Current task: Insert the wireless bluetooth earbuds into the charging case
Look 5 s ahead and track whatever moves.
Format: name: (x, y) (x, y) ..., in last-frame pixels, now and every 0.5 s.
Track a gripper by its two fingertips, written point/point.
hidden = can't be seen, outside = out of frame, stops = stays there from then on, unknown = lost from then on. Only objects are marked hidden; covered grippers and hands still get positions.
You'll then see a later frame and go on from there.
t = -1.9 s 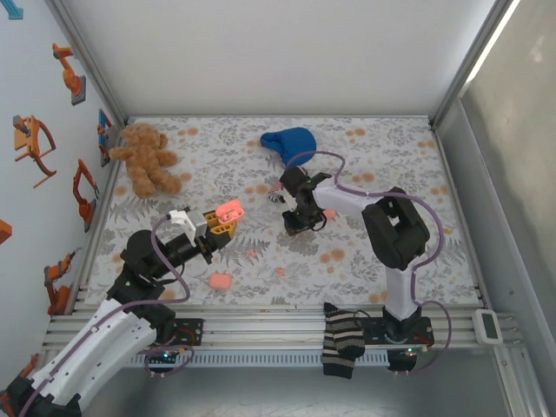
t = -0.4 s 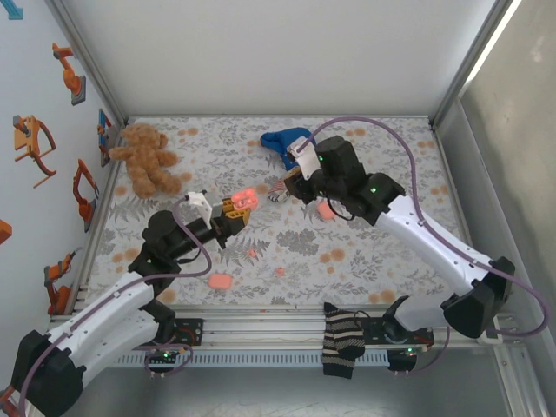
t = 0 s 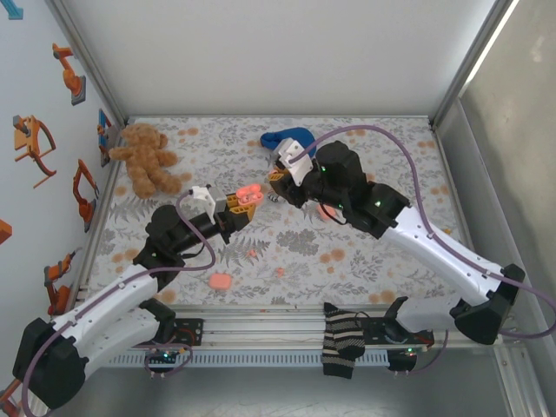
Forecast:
pink charging case: (249, 195) (249, 195) (249, 195) (249, 195) (249, 195) (250, 195) (250, 195) (253, 191) (256, 187) (259, 182) (260, 181)
pink earbud: (268, 176) (260, 182) (255, 187) (255, 188) (255, 190) (255, 190) (255, 191) (259, 189) (262, 187) (266, 180) hidden
robot's left gripper: (251, 201)/(254, 207) (252, 201)/(256, 207) (253, 201)/(256, 207) (253, 202)/(257, 208) (253, 202)/(257, 208) (253, 202)/(256, 208) (254, 202)/(257, 208) (253, 201)/(257, 207) (258, 195)/(261, 202) (264, 188)/(266, 196) (266, 188)/(268, 195)
robot's right gripper: (270, 177)/(275, 171) (260, 183)/(264, 176) (256, 190)/(260, 183) (255, 191)/(260, 183) (256, 192)/(261, 185) (255, 197)/(261, 188) (253, 200)/(260, 188) (256, 192)/(275, 168) (278, 171)/(301, 152) (262, 183)/(276, 170) (259, 185)/(268, 174)

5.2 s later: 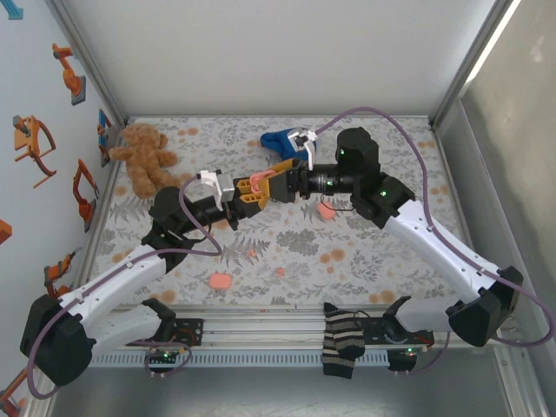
pink charging case: (261, 182) (262, 187) (260, 193) (258, 200) (259, 203) (259, 203) (258, 204) (265, 202) (278, 198) (290, 194) (297, 223)
robot's left gripper: (266, 188)/(268, 195) (266, 189)/(268, 196) (264, 191)/(266, 198) (259, 201)/(261, 209) (260, 206)/(262, 214) (261, 206)/(262, 214) (261, 207)/(262, 215) (260, 202)/(262, 218) (237, 194)/(248, 220) (204, 197)/(225, 214) (193, 207)/(215, 221)
robot's right gripper: (259, 184)/(267, 175) (261, 185)/(268, 175) (270, 188)/(281, 174) (282, 209)/(287, 182) (271, 216)/(272, 194) (266, 213)/(266, 196) (264, 210)/(264, 201) (265, 208)/(265, 201) (274, 197)/(276, 190) (294, 198)/(297, 194) (300, 225)/(303, 223)

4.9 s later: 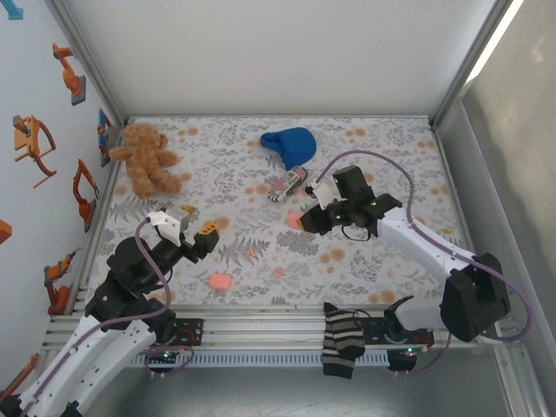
pink charging case: (296, 221) (298, 233) (299, 236) (298, 237) (298, 237) hidden (298, 237) stops
robot's left gripper: (193, 207)/(216, 221) (196, 208)/(218, 222) (195, 209)/(217, 222) (192, 208)/(215, 220) (176, 208)/(207, 214) (160, 211)/(187, 203) (153, 210)/(179, 199) (155, 211)/(181, 201) stops
robot's right gripper: (299, 222)/(303, 220) (298, 232)/(302, 231) (298, 235)/(303, 234) (301, 232)/(312, 230) (305, 216)/(321, 209) (278, 249)/(293, 224) (240, 286)/(245, 255) (221, 292)/(224, 263) (219, 293)/(221, 271) (221, 291)/(223, 273) (221, 287)/(223, 274)

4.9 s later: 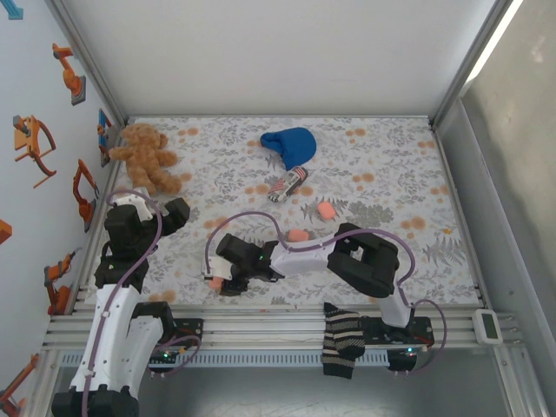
pink charging case: (219, 281) (227, 260) (252, 227) (273, 201) (272, 200) (272, 199) (271, 198) (269, 197) (266, 195) (258, 203) (255, 204)
robot's left gripper: (156, 213)/(182, 203) (164, 210)/(189, 201) (182, 187)/(199, 186) (240, 197)/(246, 202) (262, 202)/(266, 208) (268, 203)/(270, 208) (268, 203)/(270, 207) (269, 203)/(270, 205) (265, 200)/(266, 203) (255, 206)/(257, 212) (251, 206)/(254, 214)
robot's right gripper: (221, 288)/(222, 275) (230, 267)/(233, 253) (259, 223)/(263, 208) (278, 212)/(283, 196) (277, 211)/(282, 195) (275, 210)/(280, 194) (273, 210)/(278, 194) (272, 208)/(277, 193) (270, 215)/(283, 180) (279, 210)/(295, 172) (266, 213)/(277, 178)

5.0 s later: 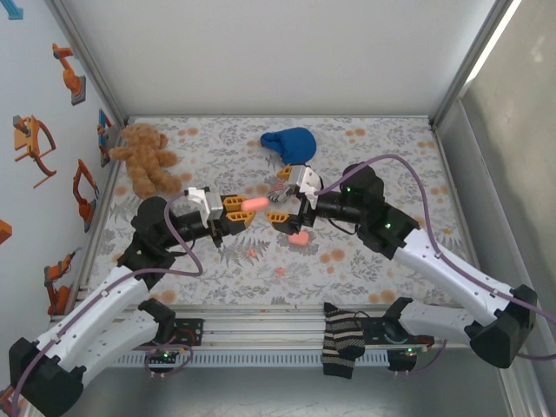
pink charging case: (255, 204) (255, 204) (254, 202) (251, 198) (233, 203) (217, 211) (214, 215) stops
robot's left gripper: (251, 206)/(254, 214) (251, 206)/(254, 213) (252, 205)/(254, 213) (250, 204)/(253, 212) (230, 206)/(235, 212) (214, 217)/(218, 223) (211, 219)/(216, 225) stops
robot's right gripper: (267, 213)/(278, 178) (264, 206)/(275, 174) (264, 195)/(277, 164) (267, 194)/(282, 162) (276, 194)/(295, 173) (265, 213)/(283, 205) (252, 232)/(266, 231) (246, 246)/(256, 245) (248, 250)/(257, 249) stops

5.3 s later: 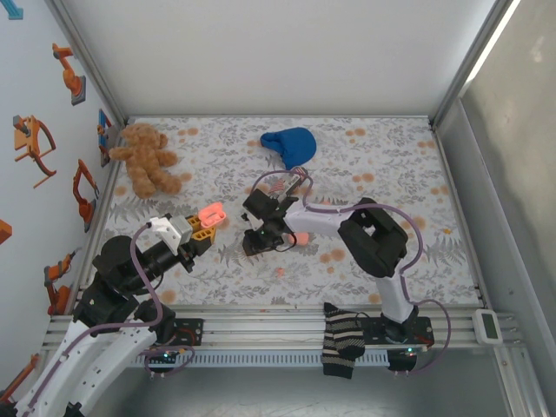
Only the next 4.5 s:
pink charging case: (211, 216) (211, 216) (210, 216) (219, 211) (231, 205) (241, 198) stops
robot's left gripper: (209, 220)/(214, 226) (208, 220)/(213, 226) (208, 220)/(213, 226) (212, 218)/(216, 224) (227, 211)/(231, 217) (241, 203)/(245, 209) stops
robot's right gripper: (248, 253)/(255, 252) (249, 253)/(254, 252) (248, 247)/(252, 245) (261, 217)/(265, 214) (275, 190)/(280, 186) (265, 185)/(269, 179) (251, 195)/(254, 188) (243, 199)/(247, 192) (242, 202)/(246, 192) (240, 205)/(247, 189)

